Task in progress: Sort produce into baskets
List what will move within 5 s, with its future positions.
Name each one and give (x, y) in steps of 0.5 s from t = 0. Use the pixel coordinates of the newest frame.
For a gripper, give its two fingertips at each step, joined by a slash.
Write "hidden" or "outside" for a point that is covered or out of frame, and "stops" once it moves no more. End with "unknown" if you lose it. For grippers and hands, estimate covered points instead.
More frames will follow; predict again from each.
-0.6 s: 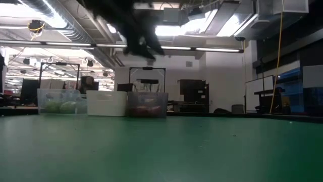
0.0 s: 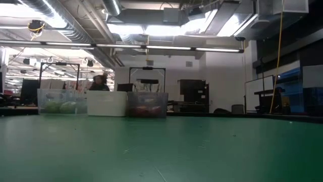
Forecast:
robot's left gripper: outside outside outside outside outside (61, 0)/outside (47, 1)/outside (45, 27)/(9, 8) outside (60, 23)/(31, 10) (71, 32)/(48, 23)
robot's right gripper: outside outside outside outside outside outside/(275, 11) (301, 7)/(275, 30) (309, 11)/(279, 32) (308, 14)/(278, 32) (296, 20)/(272, 35) (272, 32)/(260, 43)

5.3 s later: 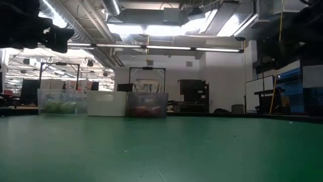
robot's right gripper: (286, 31)/(265, 46) (270, 44)/(256, 57) (270, 42)/(256, 55) stops

